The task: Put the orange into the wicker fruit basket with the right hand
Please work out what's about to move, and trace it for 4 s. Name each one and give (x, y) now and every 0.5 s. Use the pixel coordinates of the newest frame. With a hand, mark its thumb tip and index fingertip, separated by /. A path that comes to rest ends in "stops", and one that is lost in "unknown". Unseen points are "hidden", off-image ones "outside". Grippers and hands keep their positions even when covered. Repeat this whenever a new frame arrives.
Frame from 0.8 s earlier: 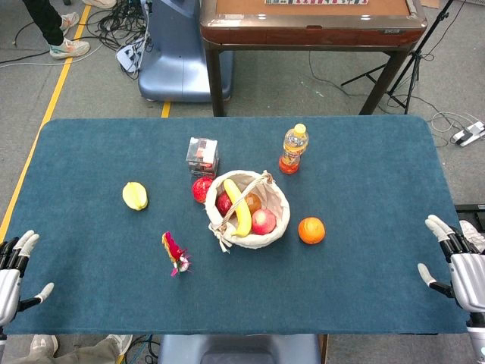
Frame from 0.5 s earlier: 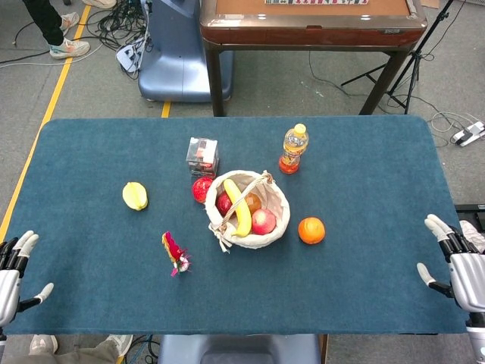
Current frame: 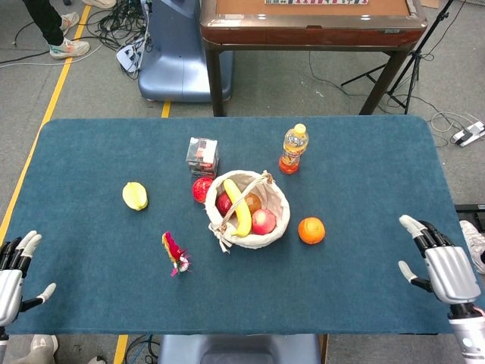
orange: (311, 231) (311, 231) (311, 231) (311, 231) (311, 227) (297, 220) (275, 207) (261, 198) (261, 198)
right robot hand: (401, 262)/(401, 219) (352, 253)/(341, 212) (332, 248)/(318, 206) (317, 245)/(306, 214) (314, 242)/(305, 212) (301, 235)/(291, 203) (295, 232)/(284, 196) (318, 233)/(309, 193) (356, 237)/(351, 196)

